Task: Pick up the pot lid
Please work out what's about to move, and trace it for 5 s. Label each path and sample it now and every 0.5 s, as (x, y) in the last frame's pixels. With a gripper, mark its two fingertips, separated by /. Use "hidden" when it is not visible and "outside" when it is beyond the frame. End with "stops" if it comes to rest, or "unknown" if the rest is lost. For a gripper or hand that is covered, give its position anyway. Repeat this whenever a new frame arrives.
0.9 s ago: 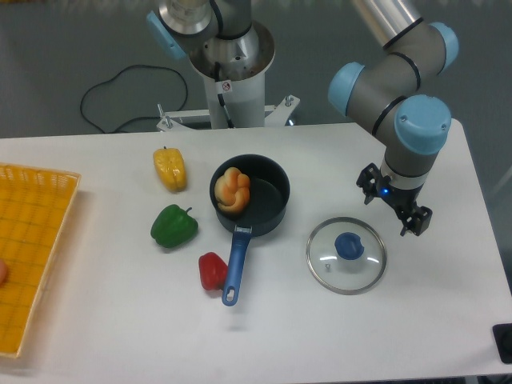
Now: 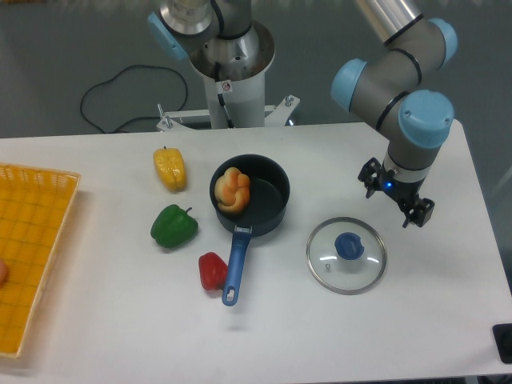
gripper: (405, 224)/(371, 197) (407, 211)/(369, 191) (402, 213)/(363, 195) (394, 220)/(356, 203) (389, 225)/(351, 207) (381, 233)/(348, 209) (387, 248)/(355, 221) (382, 262)/(357, 230) (365, 262)/(344, 227) stops

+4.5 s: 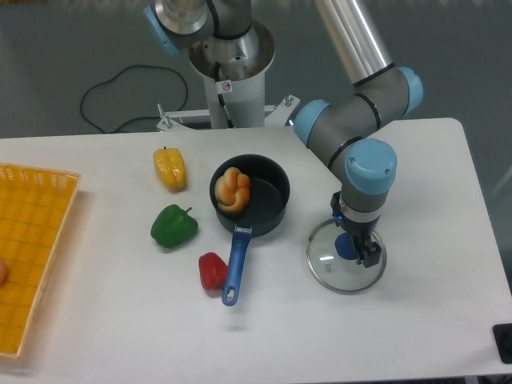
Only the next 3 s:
gripper: (361, 260)/(342, 225) (364, 263)/(344, 228) (361, 266)/(342, 231) (358, 263)/(342, 233) (356, 260)/(343, 236) (356, 257)/(344, 237) (359, 255)/(347, 235)

